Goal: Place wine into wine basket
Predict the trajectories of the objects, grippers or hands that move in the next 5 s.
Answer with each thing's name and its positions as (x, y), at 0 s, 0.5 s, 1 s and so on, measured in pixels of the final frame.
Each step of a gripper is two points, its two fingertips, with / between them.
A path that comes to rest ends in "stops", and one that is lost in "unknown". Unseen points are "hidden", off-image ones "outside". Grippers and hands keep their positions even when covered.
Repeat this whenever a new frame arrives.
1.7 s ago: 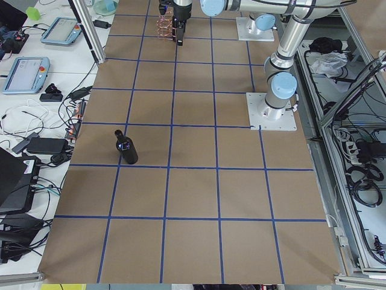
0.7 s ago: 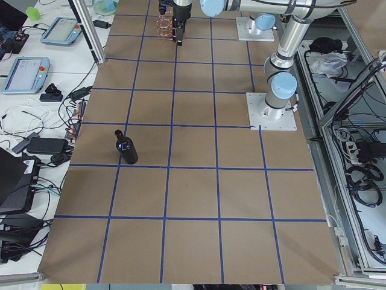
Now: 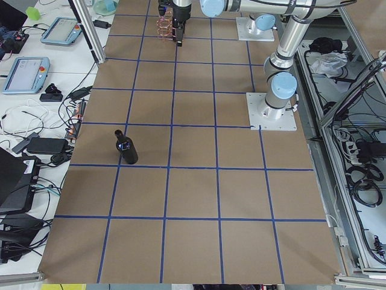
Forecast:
robot's left gripper: (180, 46)/(182, 34) (179, 52)/(180, 39) (172, 64)/(173, 51) (157, 84)/(160, 69) (141, 111)/(144, 94) (129, 135)/(133, 118) (124, 144)/(127, 126) (121, 146)/(122, 128) (119, 144)/(121, 128) (120, 144)/(122, 131) (121, 141)/(121, 135)

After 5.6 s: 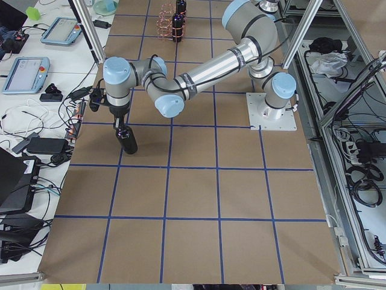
dark wine bottle: (126, 137) (137, 100) (152, 83) (168, 70) (175, 68) (179, 71) stops
robot's left gripper: (121, 128)/(122, 122) (131, 89)/(131, 84) (151, 65)/(151, 60) (167, 53)/(167, 49) (176, 57)/(176, 53) (177, 59)/(178, 56) (178, 60)/(178, 56) (178, 54)/(179, 43) (171, 46)/(169, 33) (163, 68)/(159, 54) (164, 81)/(159, 67)
robot's right gripper: outside outside outside outside outside outside outside outside outside (191, 10)/(193, 1) (191, 23)/(196, 15)

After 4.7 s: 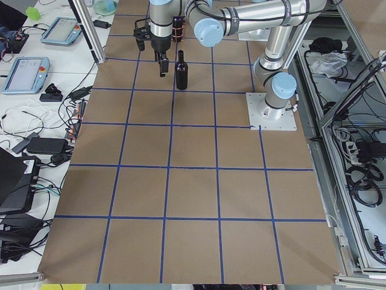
dark wine bottle: (182, 72) (182, 72) (182, 72) (182, 72) (182, 72) (182, 72) (182, 72) (181, 72) (181, 71) (181, 68) (185, 45)
robot's left gripper: (162, 76)/(158, 62) (167, 86)/(161, 73) (171, 94)/(164, 81) stops
robot's right gripper: (191, 15)/(195, 6) (192, 38)/(197, 29) (189, 55)/(193, 46) (183, 62)/(185, 52) (181, 62)/(183, 52) (181, 61)/(182, 54) (179, 60)/(181, 54) (179, 60)/(180, 55) (179, 60)/(180, 56) (179, 54)/(180, 50) (183, 30)/(184, 26)

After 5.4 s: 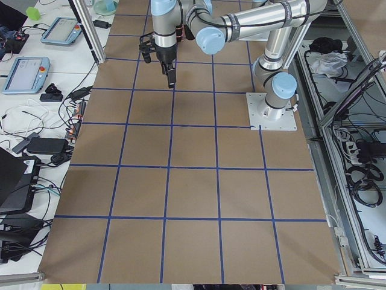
robot's left gripper: (171, 88)/(165, 75) (169, 68)/(167, 56) (173, 56)/(174, 45) (182, 54)/(182, 43) stops
robot's right gripper: (185, 5)/(186, 1) outside outside outside outside outside outside outside outside outside outside

